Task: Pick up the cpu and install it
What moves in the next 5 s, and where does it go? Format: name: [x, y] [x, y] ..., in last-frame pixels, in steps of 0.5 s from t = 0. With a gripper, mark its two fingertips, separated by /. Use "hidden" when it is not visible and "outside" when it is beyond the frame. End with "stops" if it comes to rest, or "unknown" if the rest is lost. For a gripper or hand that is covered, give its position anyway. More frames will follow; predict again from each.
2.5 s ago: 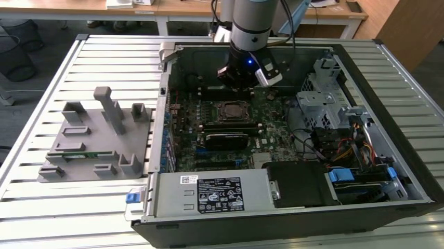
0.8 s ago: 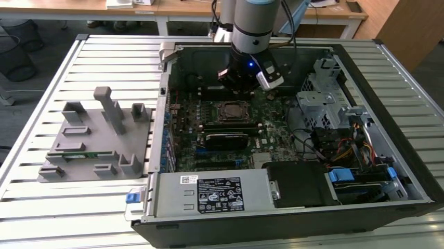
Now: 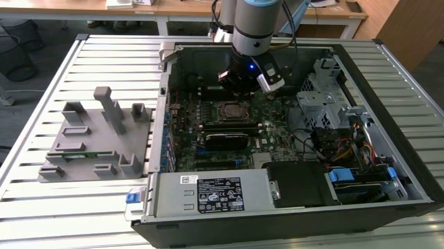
gripper: [239, 102]/[239, 102] [239, 100]/[239, 100] [240, 99]/[239, 99] [240, 102]/[240, 102] [241, 105]/[240, 105] [241, 107]/[241, 107] [242, 111]/[241, 111] [242, 112]/[242, 112] [242, 113]/[242, 113] stops

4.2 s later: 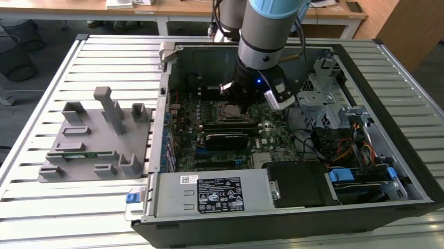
metal CPU socket lever: [246, 112] [245, 113] [244, 113] [243, 113] [242, 114] [241, 115] [239, 116] stops
gripper: [242, 113]/[242, 113] [242, 115]/[241, 115] [241, 116]/[241, 116] [239, 117]/[239, 117] [234, 117]/[234, 117] [232, 118]/[232, 118] [232, 118]/[231, 118] [230, 119]/[230, 119] stops

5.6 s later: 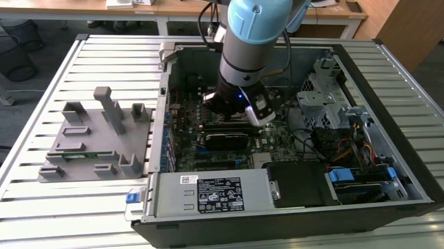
gripper: [226, 120]/[225, 120] [226, 121]/[225, 121] [225, 122]/[225, 123] [224, 122]/[224, 122] [223, 123]/[222, 123] [222, 124]/[221, 124] [219, 124]/[219, 124] stops

